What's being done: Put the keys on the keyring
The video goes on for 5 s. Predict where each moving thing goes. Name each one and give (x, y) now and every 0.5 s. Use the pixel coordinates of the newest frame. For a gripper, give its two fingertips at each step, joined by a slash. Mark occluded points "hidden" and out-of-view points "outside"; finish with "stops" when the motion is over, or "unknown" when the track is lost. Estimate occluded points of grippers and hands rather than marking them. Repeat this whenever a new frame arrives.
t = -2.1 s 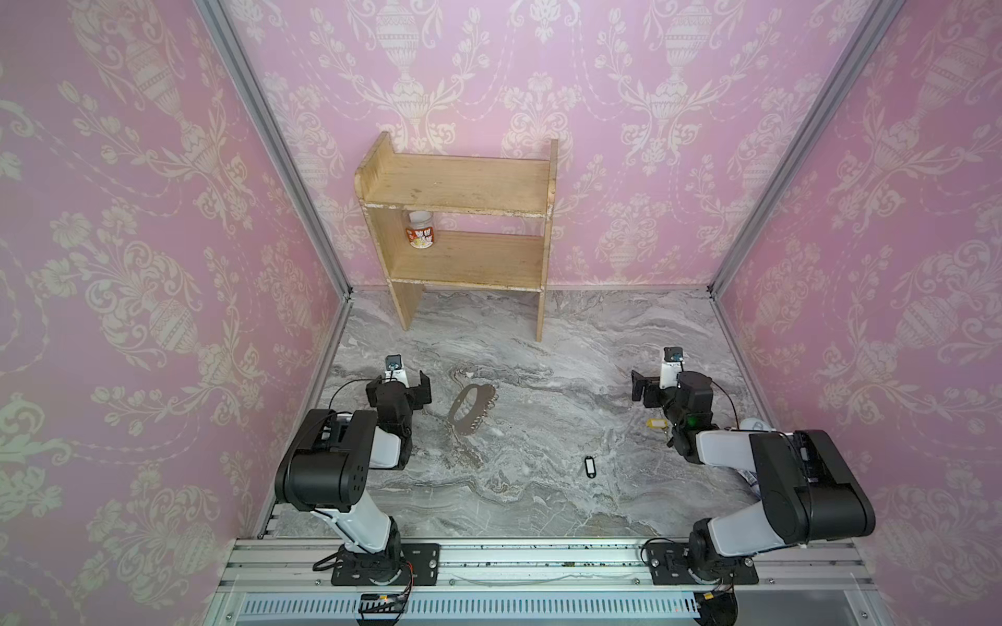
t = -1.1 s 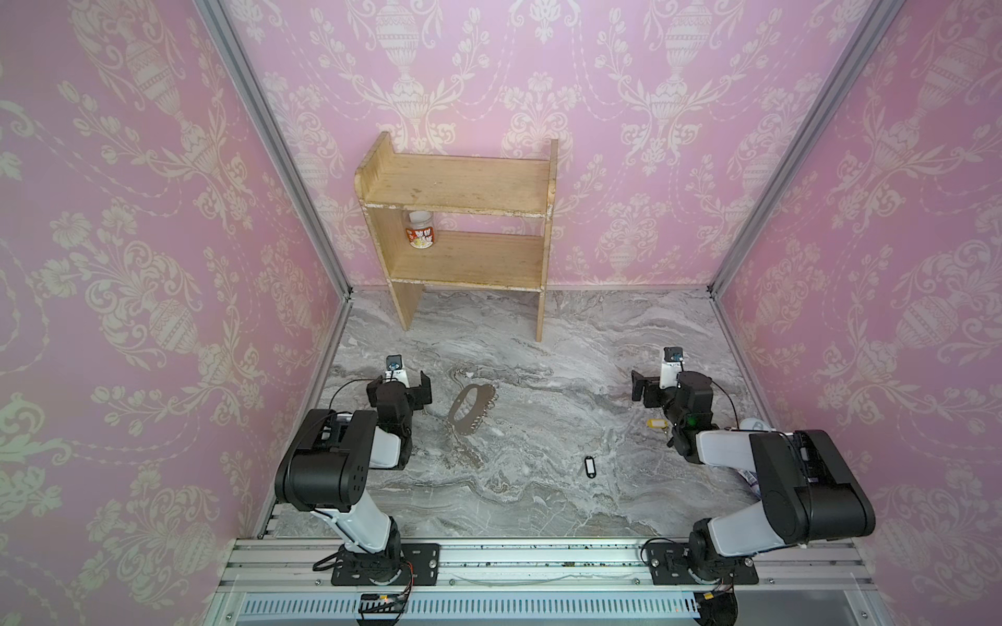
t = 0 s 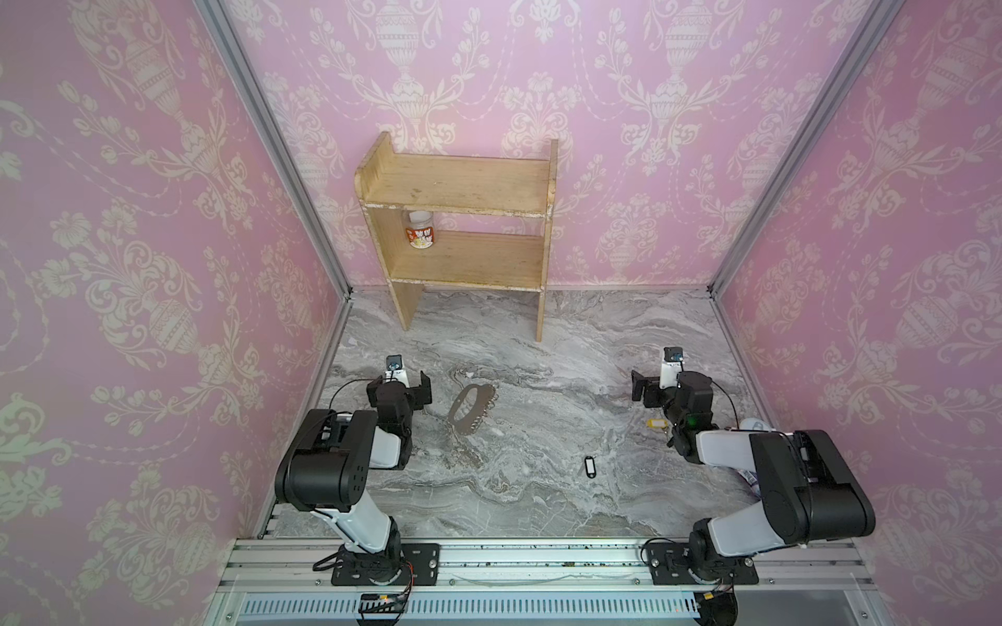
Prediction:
robot's left gripper: (383, 377)/(421, 373) (385, 362)/(425, 361) (434, 369)/(471, 373) (459, 414)/(493, 413) (474, 413)/(507, 411) (485, 414)/(519, 412) (486, 411)/(519, 411) (500, 424)/(532, 423) (490, 413)/(521, 420) (494, 430)/(512, 439) (501, 428)/(515, 438)
robot's right gripper: (635, 372)/(671, 370) (639, 355)/(677, 354) (621, 371)/(659, 368) (622, 374)/(661, 371) (622, 376)/(661, 373) (622, 376)/(661, 373) (622, 375)/(661, 372) (622, 375)/(661, 372) (614, 377)/(651, 373) stops

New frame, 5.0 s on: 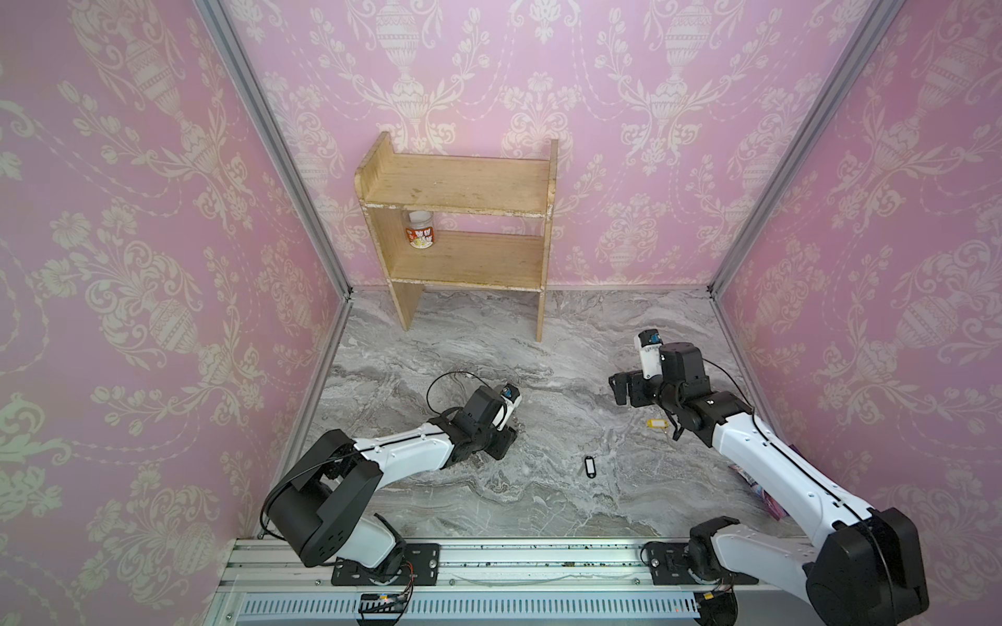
metal keyring plate: hidden hidden hidden hidden hidden hidden (535, 404) (553, 404) (570, 405) stops
robot's left gripper: (501, 428)/(515, 438) (511, 431)/(518, 438) (512, 434)/(522, 442) (515, 432)/(524, 440) (522, 434)/(523, 434) (534, 398)/(534, 399) (547, 394)/(548, 394) (564, 386)/(564, 386) stops
robot's right gripper: (610, 380)/(647, 374) (611, 379)/(648, 372) (611, 379)/(648, 373) (611, 379)/(648, 373) (611, 379)/(648, 372) (594, 383)/(626, 371) (575, 397)/(588, 372) (574, 395)/(578, 381) (580, 396)/(581, 383) (583, 390)/(584, 381) (581, 384)/(583, 374)

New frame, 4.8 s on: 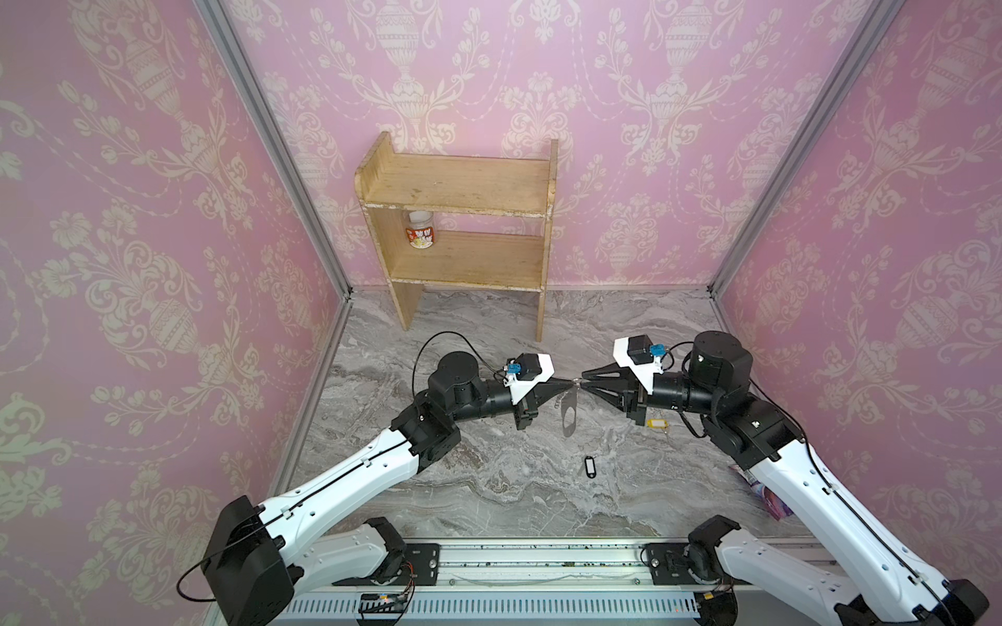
robot's left gripper: (572, 385)/(572, 385) (570, 384)/(570, 384) (571, 384)/(571, 384) (566, 367)/(576, 398) (559, 367)/(570, 401) (565, 374)/(573, 398) (573, 376)/(578, 392) (578, 383)/(578, 384) (572, 385)/(572, 386) (580, 364)/(580, 365) (583, 360)/(583, 360)
robot's right gripper: (582, 384)/(583, 376) (581, 382)/(583, 371) (580, 383)/(580, 379) (581, 386)/(581, 386) (580, 382)/(580, 382) (582, 387)/(582, 387) (580, 387)/(580, 387) (581, 386)/(581, 386) (597, 386)/(605, 366) (590, 375)/(593, 366) (591, 371)/(593, 365)

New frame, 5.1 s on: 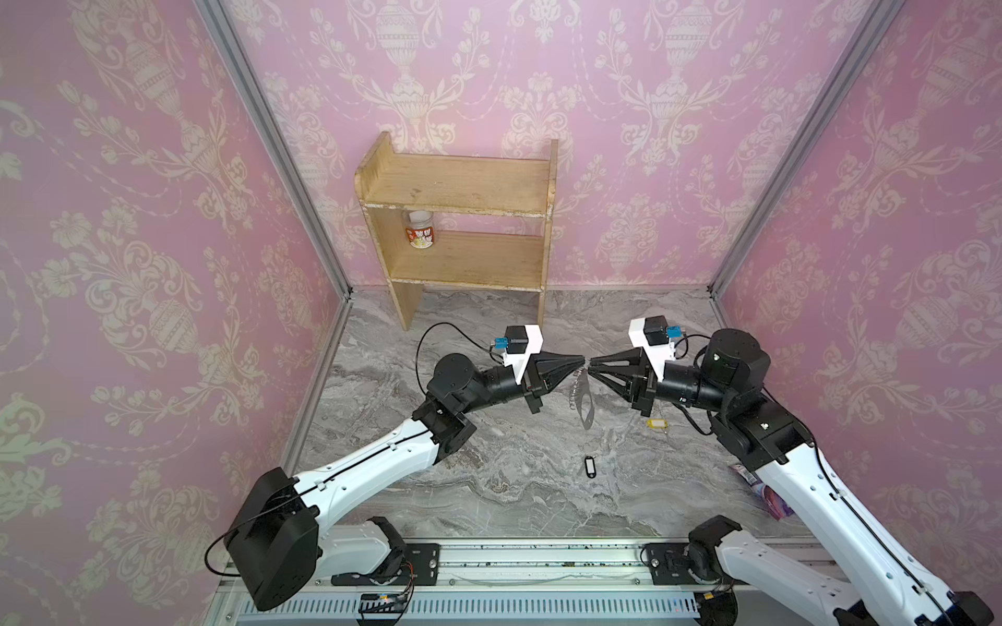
metal keyring plate: (584, 398) (578, 393) (580, 396) (581, 402) (582, 408) (581, 404) (579, 401) (557, 410) (532, 423) stops
robot's left gripper: (583, 360)/(583, 360) (583, 361)/(584, 362) (577, 359)/(583, 376) (577, 364)/(583, 382) (583, 370)/(585, 378) (586, 375)/(586, 375) (583, 374)/(583, 375) (555, 388)/(555, 389) (529, 398)/(530, 398) stops
robot's right gripper: (589, 370)/(591, 364) (585, 369)/(586, 369) (591, 372)/(591, 372) (591, 376)/(591, 376) (591, 377)/(591, 377) (591, 377)/(591, 377) (593, 395)/(607, 353) (587, 402)/(610, 383) (586, 465)/(623, 460) stops

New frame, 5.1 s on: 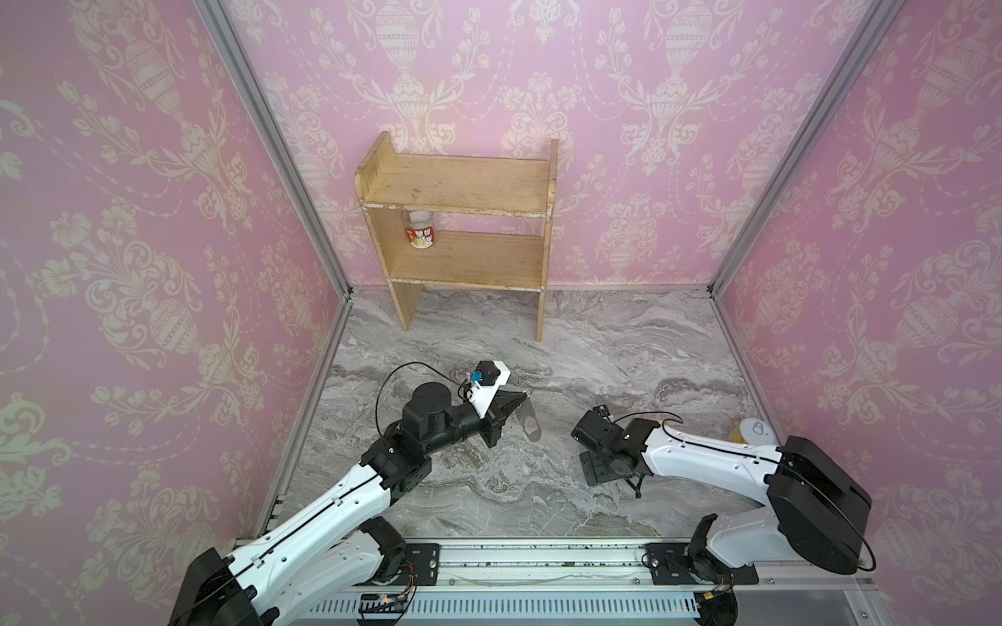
key with black tag: hidden (601, 468) hidden hidden hidden hidden hidden hidden hidden hidden (564, 465)
robot's right gripper: (589, 469)/(629, 460) (609, 455)/(650, 453) (591, 475)/(630, 467) (592, 469)/(631, 460) (604, 454)/(643, 452) (599, 461)/(621, 459) (589, 451)/(604, 447) (583, 455)/(596, 451) (561, 450)/(583, 442) (559, 453)/(586, 442) (560, 468)/(585, 458)

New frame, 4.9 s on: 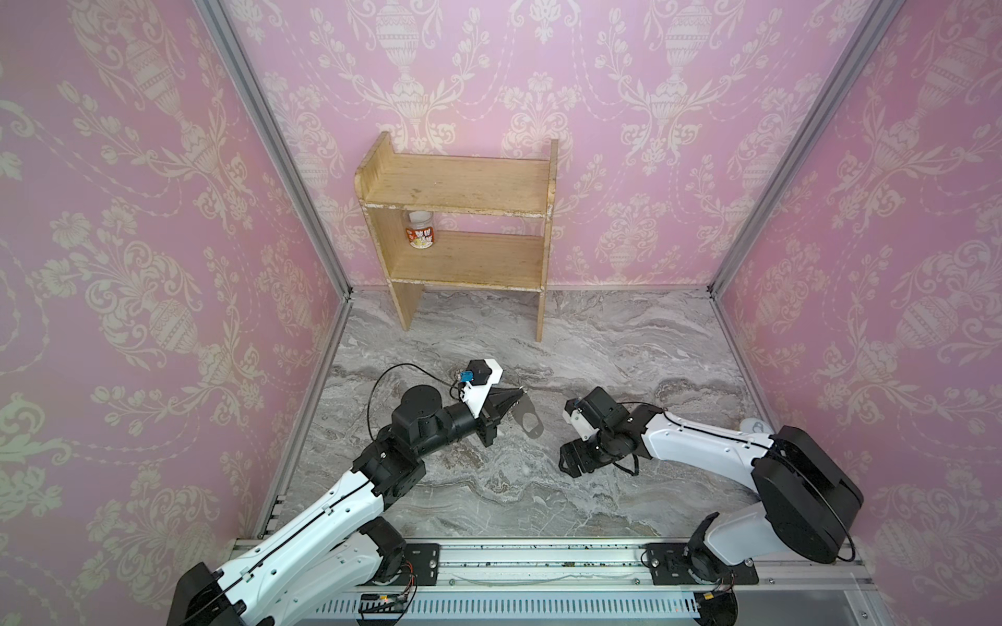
metal keyring plate: (528, 413) (528, 413) (528, 413) (529, 413) (528, 413) (526, 413) (534, 399) (548, 407) (562, 418) (567, 422) (572, 426)
key with black tag: (564, 465) hidden hidden hidden (571, 460) (576, 440) (575, 424) (581, 405) (586, 404) (589, 407) (593, 410)
robot's left gripper: (522, 392)/(522, 393) (522, 392)/(522, 393) (522, 392)/(522, 393) (521, 392)/(521, 392) (521, 392)/(521, 393) (520, 393)/(521, 393) (528, 376)/(528, 376) (544, 383)/(544, 384) (563, 391)/(563, 391) (575, 401)/(575, 401) (578, 398)/(578, 398)
robot's right gripper: (558, 466)/(585, 456) (577, 457)/(590, 452) (578, 456)/(585, 453) (576, 455)/(581, 453) (577, 449)/(577, 449) (575, 428)/(575, 428) (579, 418)/(579, 418) (585, 399)/(585, 399) (589, 396)/(589, 396) (600, 404)/(600, 404) (601, 406)/(601, 406)

